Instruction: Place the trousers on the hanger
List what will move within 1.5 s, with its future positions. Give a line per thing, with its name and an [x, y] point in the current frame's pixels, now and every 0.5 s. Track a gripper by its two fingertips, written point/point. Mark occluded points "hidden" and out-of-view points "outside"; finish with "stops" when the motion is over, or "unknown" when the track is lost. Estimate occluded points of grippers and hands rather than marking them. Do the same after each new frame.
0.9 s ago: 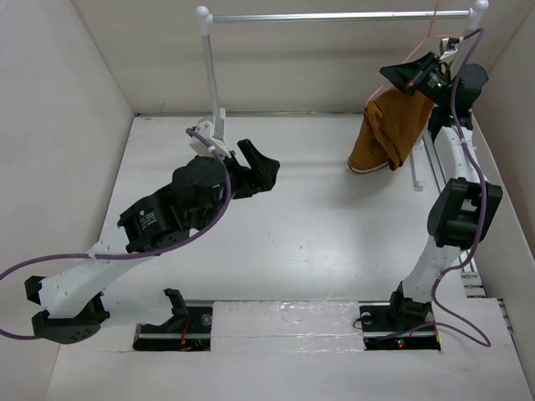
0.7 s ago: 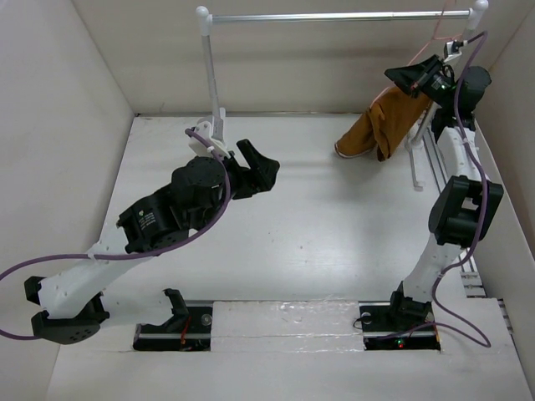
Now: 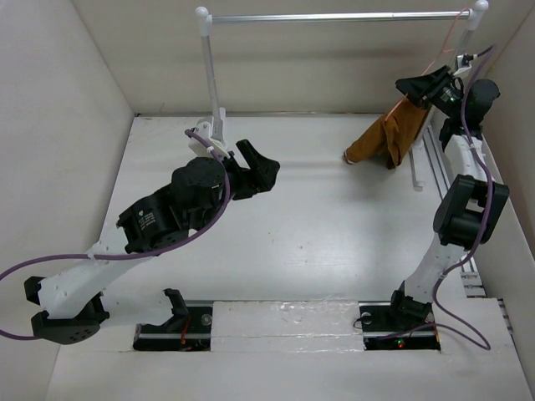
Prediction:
brown trousers: [392, 129] [398, 122] [402, 123] [404, 124]
robot's left gripper: [251, 169]/[278, 163] [249, 166]/[279, 160] [260, 166]/[295, 164] [266, 198]/[299, 201]
robot's right gripper: [398, 80]/[398, 84] [413, 78]/[421, 88] [438, 105]/[461, 116] [395, 201]/[396, 201]

